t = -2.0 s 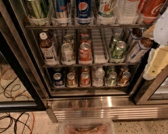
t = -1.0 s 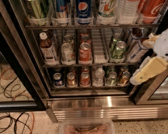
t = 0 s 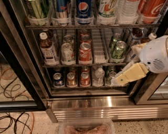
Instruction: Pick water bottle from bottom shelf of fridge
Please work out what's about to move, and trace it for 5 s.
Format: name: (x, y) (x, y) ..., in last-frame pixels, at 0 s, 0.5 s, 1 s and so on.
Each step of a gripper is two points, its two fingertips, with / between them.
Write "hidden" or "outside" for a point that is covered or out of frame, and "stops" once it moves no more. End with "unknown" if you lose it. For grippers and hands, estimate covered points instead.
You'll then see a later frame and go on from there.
robot gripper: (112, 82)/(132, 47) (107, 97)/(124, 59) (104, 107)/(120, 68) (102, 107)/(120, 71) (100, 104)/(121, 72) (101, 107)/(121, 76) (103, 111)/(122, 79) (106, 111)/(123, 80) (106, 110)/(122, 79) (105, 106)/(120, 77) (101, 97)/(119, 69)

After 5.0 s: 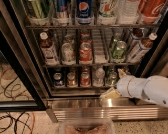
robot gripper: (101, 97)/(119, 69) (99, 98)/(116, 70) (95, 100)/(109, 73) (93, 96)/(108, 71) (92, 93)/(107, 69) (91, 91)/(107, 68) (89, 89)/(107, 69) (89, 88)/(106, 68) (89, 88)/(106, 68) (90, 88)/(107, 68) (92, 85)/(105, 70)

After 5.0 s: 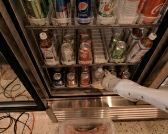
clear plastic water bottle: (99, 77) (98, 77) (97, 77) (98, 77) (98, 77) (98, 76) (98, 75) (102, 80) (107, 80) (108, 78) (106, 79)
clear plastic water bottle: (96, 71) (96, 71) (96, 71) (96, 71) (96, 71) (96, 71) (96, 71) (97, 74) (98, 77) stops
robot gripper: (92, 85)/(105, 70) (93, 82)/(103, 71) (93, 81)/(102, 72) (94, 81)/(103, 72) (95, 81)/(104, 72) (95, 80)/(103, 71) (95, 80)/(103, 70) (99, 85)/(107, 74) (105, 86)/(112, 73) (106, 84)/(111, 69) (104, 85)/(108, 69)

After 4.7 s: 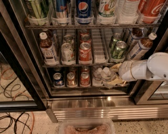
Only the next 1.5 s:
clear plastic water bottle: (108, 77) (104, 79) (101, 81) (98, 82)
robot gripper: (107, 83)/(111, 68) (103, 85)/(107, 70) (100, 88)/(104, 72) (97, 89)/(101, 73)

